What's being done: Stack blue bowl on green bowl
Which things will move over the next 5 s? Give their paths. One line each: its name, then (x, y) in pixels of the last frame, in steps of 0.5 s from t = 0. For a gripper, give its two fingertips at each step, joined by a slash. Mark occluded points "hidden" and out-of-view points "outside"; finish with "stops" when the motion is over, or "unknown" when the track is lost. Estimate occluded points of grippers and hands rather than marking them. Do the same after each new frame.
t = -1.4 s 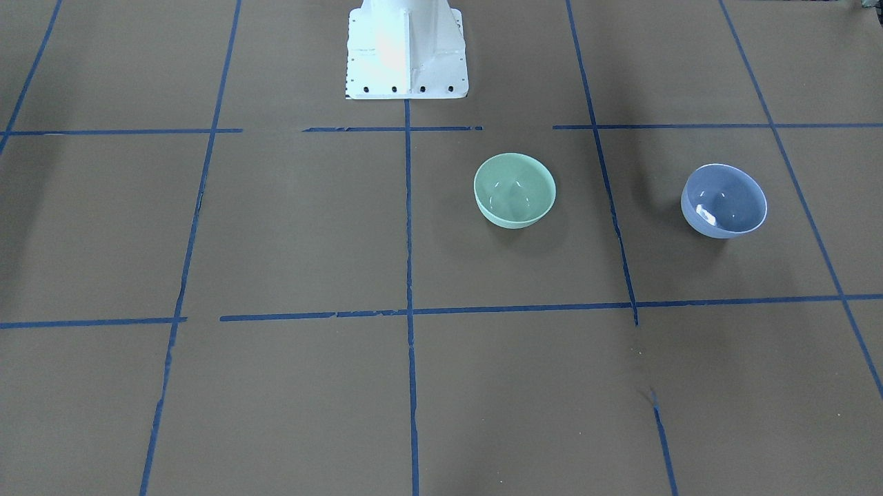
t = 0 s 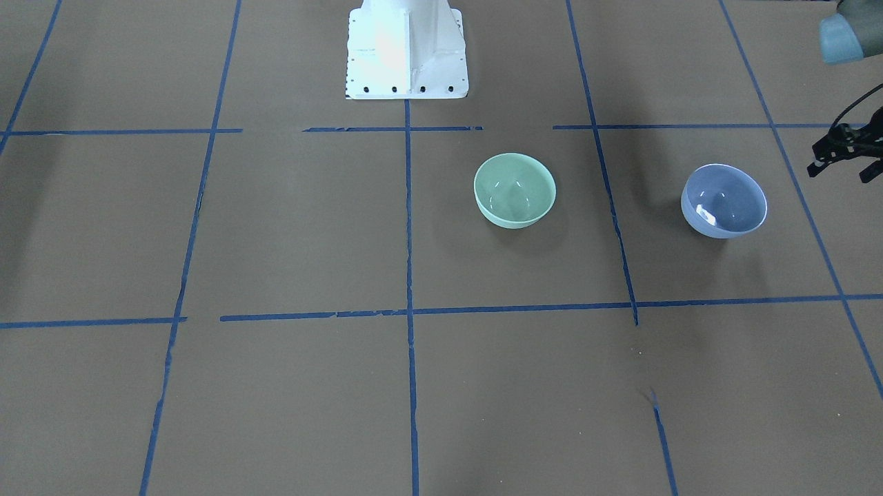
blue bowl: (723, 201) (723, 201) (715, 192) (707, 183) (684, 174) (599, 169) (517, 164) (515, 169) (513, 174) (513, 178) (516, 182)
robot's left gripper: (860, 177)/(812, 171) (794, 188)/(751, 186) (766, 190)/(742, 189) (751, 186)/(749, 185) (729, 162)/(727, 162) (615, 142)/(613, 142) (557, 150)/(556, 150) (550, 159)/(548, 160) (550, 162)/(548, 162) (555, 162)/(546, 164) (599, 163)/(557, 170)

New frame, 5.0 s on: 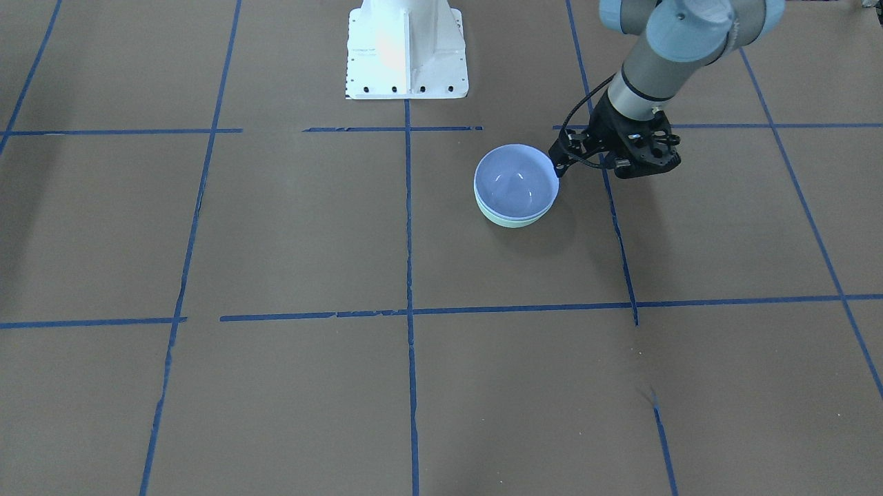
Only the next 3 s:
robot's left gripper: (603, 164)/(560, 170) (736, 184)/(683, 177) outside/(846, 159) outside outside stops

